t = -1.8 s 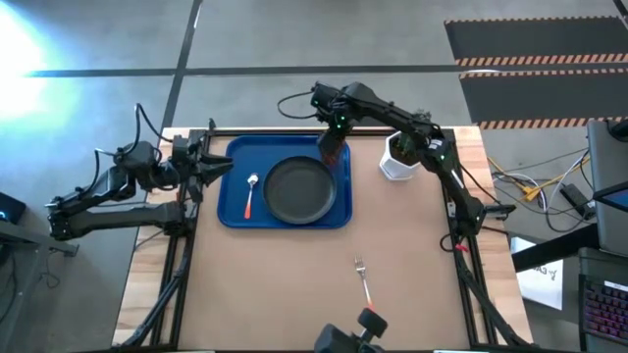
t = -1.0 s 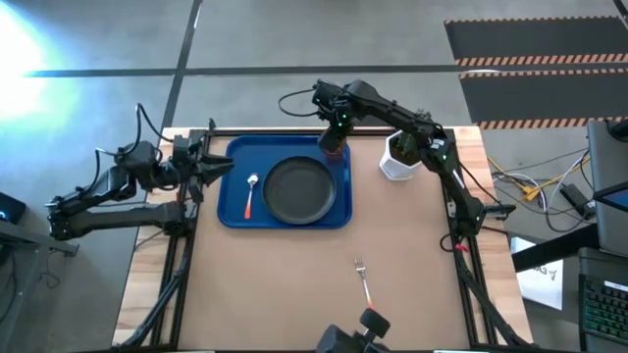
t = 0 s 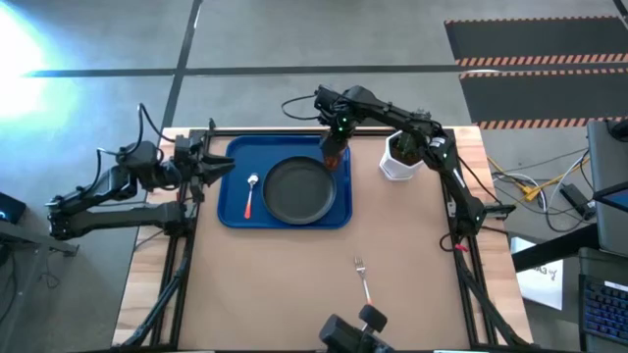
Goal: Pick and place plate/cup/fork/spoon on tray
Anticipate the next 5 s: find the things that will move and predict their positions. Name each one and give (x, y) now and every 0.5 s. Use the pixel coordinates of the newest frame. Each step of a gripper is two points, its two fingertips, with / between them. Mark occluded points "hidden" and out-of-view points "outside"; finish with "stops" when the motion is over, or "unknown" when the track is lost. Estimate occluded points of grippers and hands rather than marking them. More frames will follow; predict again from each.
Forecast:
robot's right gripper: (337, 141)/(338, 139) (336, 139)/(339, 136) (334, 135)/(339, 129) (330, 134)/(335, 128) (336, 200)/(341, 193) (334, 259)/(341, 251) (349, 287)/(356, 279) (360, 310)/(368, 303) (351, 305)/(360, 301) (345, 294)/(354, 291) (357, 292)/(366, 289)

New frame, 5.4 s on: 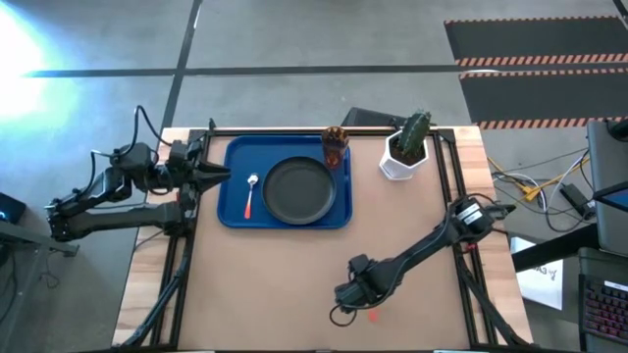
fork with orange handle: (366, 288) (363, 288) (333, 276) (286, 227) (266, 203) (254, 227) (265, 249) (274, 266) stops
robot's left gripper: (231, 171)/(230, 175) (230, 171)/(230, 175) (231, 171)/(230, 175) (231, 171)/(230, 175) (231, 171)/(230, 175) (231, 171)/(230, 175) (231, 171)/(230, 175) (231, 171)/(230, 175) (231, 173)/(230, 177) (226, 176)/(225, 180) (222, 203)/(221, 207)
robot's right gripper: (357, 294)/(366, 290) (356, 293)/(356, 293) (327, 276)/(327, 276) (275, 215)/(275, 215) (271, 196)/(271, 196) (247, 240)/(247, 240) (277, 276)/(277, 276) (273, 264)/(273, 264) (272, 264)/(273, 263) (264, 261)/(268, 258) (263, 228)/(266, 224)

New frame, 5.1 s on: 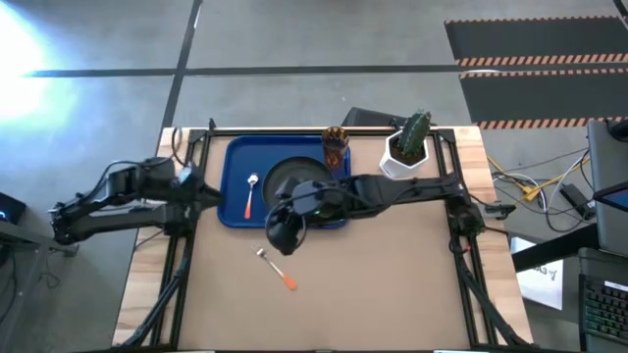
robot's left gripper: (226, 198)/(227, 201) (239, 199)/(242, 201) (251, 198)/(251, 198) (253, 190)/(253, 190) (250, 195)/(250, 195) (257, 190)/(257, 190) (259, 189)/(259, 189) (265, 190)/(265, 190) (246, 189)/(246, 189) (233, 184)/(233, 184) (236, 190)/(236, 190)
robot's right gripper: (266, 220)/(269, 216) (288, 222)/(291, 217) (298, 218)/(300, 213) (298, 218)/(300, 213) (298, 219)/(300, 214) (299, 222)/(301, 217) (299, 222)/(301, 217) (299, 223)/(301, 218) stops

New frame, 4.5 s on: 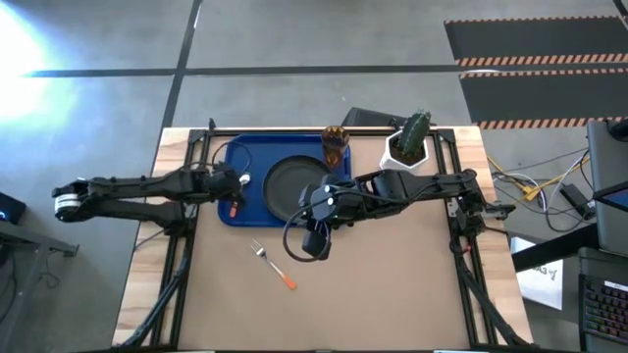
spoon with orange handle: (238, 194) (244, 195) (249, 196) (250, 196) (250, 196) (251, 196) (258, 196) (260, 196) (260, 196) (262, 196) (265, 195)
robot's left gripper: (234, 185)/(234, 185) (236, 189)/(236, 189) (249, 191)/(249, 191) (256, 185)/(256, 185) (253, 190)/(254, 191) (248, 191)/(257, 194) (257, 195)/(262, 197) (257, 190)/(257, 190) (261, 190)/(262, 190) (260, 198)/(267, 199) (269, 196)/(272, 197)
robot's right gripper: (299, 224)/(301, 219) (299, 227)/(300, 221) (299, 229)/(300, 224) (299, 229)/(300, 224) (299, 229)/(300, 224) (300, 233)/(301, 227) (306, 237)/(307, 231) (306, 236)/(308, 231) (306, 236)/(307, 231) (307, 237)/(308, 231) (311, 239)/(312, 233)

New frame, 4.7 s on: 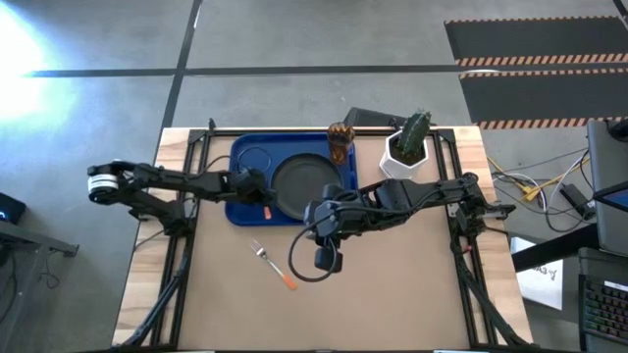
robot's left gripper: (266, 196)/(273, 197) (270, 196)/(272, 197) (271, 194)/(272, 194) (266, 197)/(266, 197) (257, 195)/(257, 195) (258, 194)/(258, 194) (240, 177)/(240, 177) (223, 178)/(223, 178) stops
robot's right gripper: (308, 237)/(309, 231) (311, 240)/(312, 234) (311, 240)/(312, 234) (311, 240)/(312, 234) (312, 240)/(312, 234) (312, 240)/(313, 234) (300, 244)/(301, 239) (268, 224)/(270, 221) (270, 211)/(270, 211) (283, 224)/(283, 224) (286, 259)/(286, 259)

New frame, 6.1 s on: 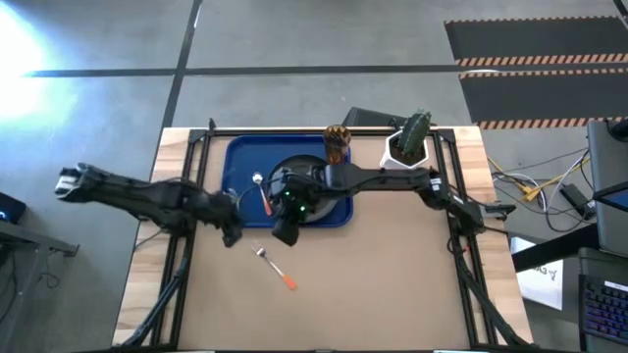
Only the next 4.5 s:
fork with orange handle: (274, 265) (274, 265) (274, 265) (274, 265) (274, 265) (280, 272) (283, 274) (259, 240) (247, 208) (239, 188)
robot's left gripper: (245, 225)/(245, 225) (253, 245)/(253, 246) (257, 242)/(260, 251) (248, 234)/(254, 242) (249, 239)/(255, 246) (259, 247)/(264, 254) (266, 250)/(267, 251) (240, 223)/(240, 223) (223, 177)/(223, 177) (229, 164)/(229, 164)
robot's right gripper: (275, 231)/(278, 224) (280, 230)/(282, 223) (285, 237)/(286, 229) stops

